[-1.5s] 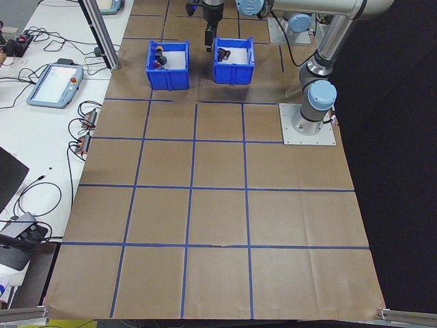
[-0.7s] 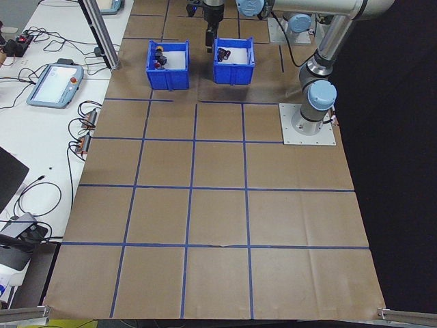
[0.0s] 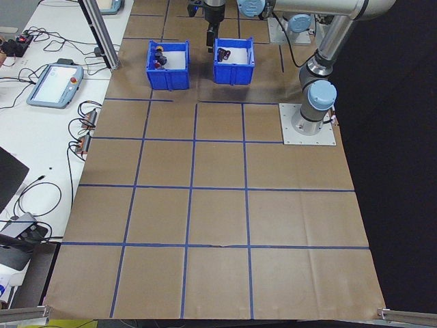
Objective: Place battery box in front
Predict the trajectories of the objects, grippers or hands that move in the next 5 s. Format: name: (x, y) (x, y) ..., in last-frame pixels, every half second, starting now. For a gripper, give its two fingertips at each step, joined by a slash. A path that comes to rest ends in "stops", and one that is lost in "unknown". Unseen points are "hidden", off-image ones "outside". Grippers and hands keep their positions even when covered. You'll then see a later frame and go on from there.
blue bin with black batteries: (234, 61) (234, 61) (234, 61) (234, 61) (234, 61) (234, 61) (234, 61) (233, 61) (228, 61) (223, 61) (212, 61)
blue bin with colored buttons: (168, 66) (168, 66) (168, 66) (168, 66) (168, 66) (168, 66) (168, 66) (168, 64) (162, 44) (156, 23) (158, 8)
left gripper: outside outside (187, 11)/(191, 4) (182, 27)/(193, 22) (177, 43)/(195, 41) (176, 52)/(195, 51) (179, 56)/(194, 55) (182, 60)/(193, 59) outside outside outside
right gripper: (210, 53)/(211, 41) (225, 54)/(219, 43) (239, 55)/(226, 45) (246, 57)/(234, 50) (254, 58)/(242, 54) (256, 60)/(246, 57) (255, 61)/(247, 59) (253, 62)/(248, 61) (248, 62)/(243, 61) (244, 62)/(239, 60) (233, 63)/(229, 61)

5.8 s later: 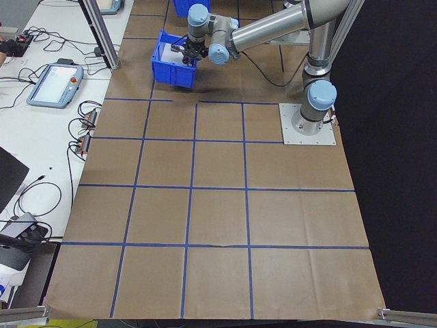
blue bin with colored buttons: (190, 0) (194, 0) (198, 0) (203, 3) (213, 14) (223, 25) (226, 35) (227, 46) (227, 56) stops
right gripper: (193, 66)/(189, 64) (191, 65)/(185, 63) (189, 64)/(182, 63) (189, 62)/(181, 60) (200, 54)/(188, 50) (210, 47)/(195, 40) (212, 44)/(201, 35) (211, 43)/(206, 33) (210, 42)/(211, 31) stops

